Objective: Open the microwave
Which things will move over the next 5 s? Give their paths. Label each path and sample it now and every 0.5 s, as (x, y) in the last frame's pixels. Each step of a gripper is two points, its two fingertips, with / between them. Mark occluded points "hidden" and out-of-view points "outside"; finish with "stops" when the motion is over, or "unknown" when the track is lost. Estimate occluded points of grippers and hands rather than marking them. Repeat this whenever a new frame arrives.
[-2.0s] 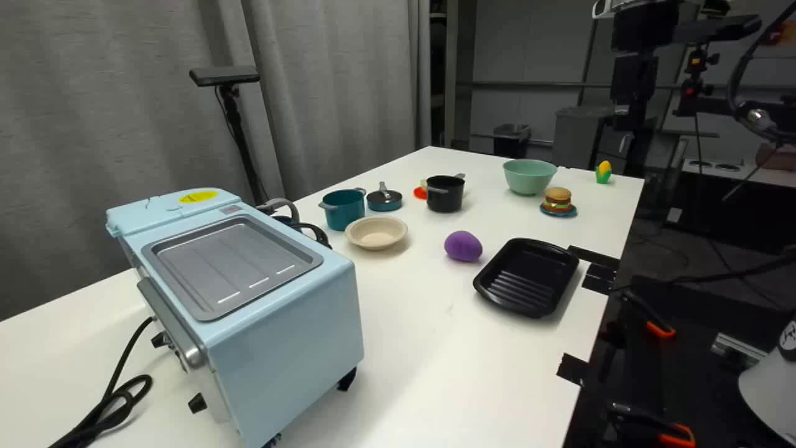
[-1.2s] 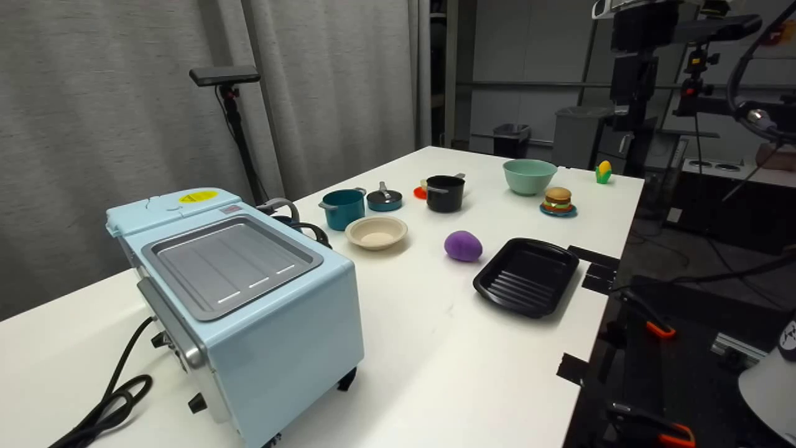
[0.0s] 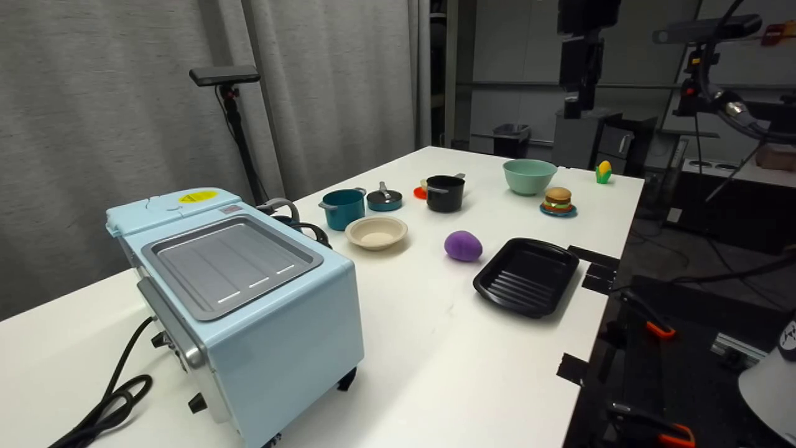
gripper: (586, 109)/(574, 118) (532, 113)/(520, 123) (488, 120)/(474, 131) (473, 117)/(458, 128) (473, 118)/(459, 129) (458, 134)/(444, 149) (420, 154)/(402, 172) (385, 166)/(362, 185) (357, 177)/(332, 197) (344, 184)/(318, 204) (340, 207)/(316, 232)

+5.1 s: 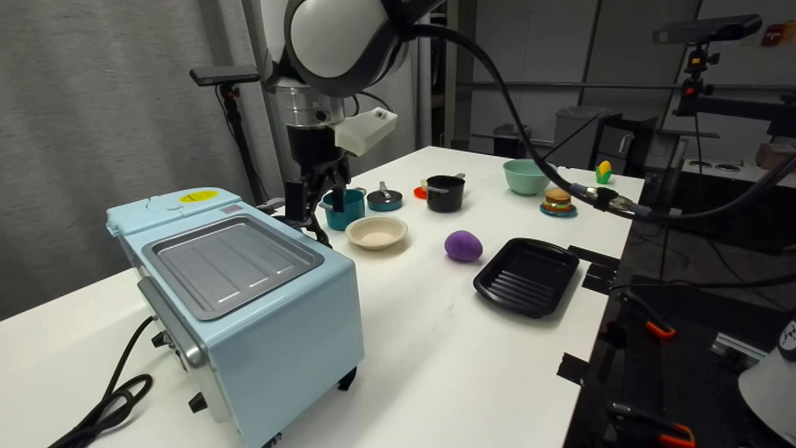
glass oven door with handle: (311, 269) (313, 269) (318, 268) (322, 268) (327, 268) (335, 271) (340, 275) (343, 281) (345, 285) stops
gripper: (339, 209)/(315, 234) (341, 209)/(318, 235) (349, 210)/(327, 236) (354, 214)/(333, 241) (360, 212)/(340, 241) (369, 213)/(352, 243) (376, 216)/(362, 248) (381, 220)/(369, 254) (379, 240)/(369, 276) (379, 244)/(369, 281) (374, 234)/(363, 271)

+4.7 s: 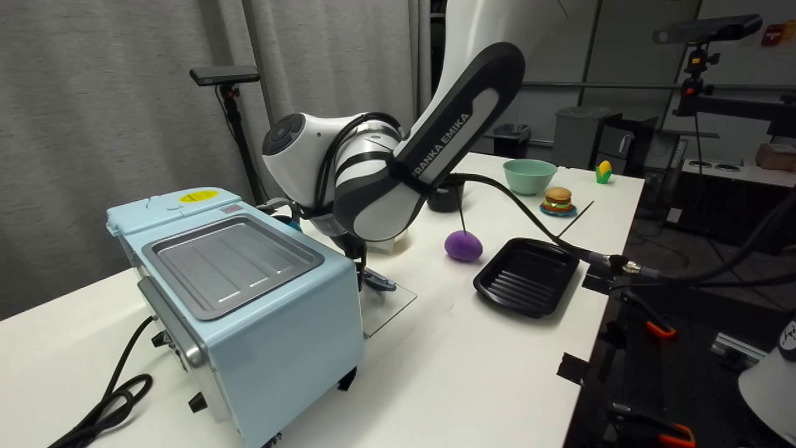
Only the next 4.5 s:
gripper: (377, 242)/(368, 279) (371, 227)/(358, 263) (364, 218)/(346, 253) (357, 200)/(336, 233) (361, 180)/(338, 210) (376, 160)/(354, 190) (397, 156)/(376, 186) stops

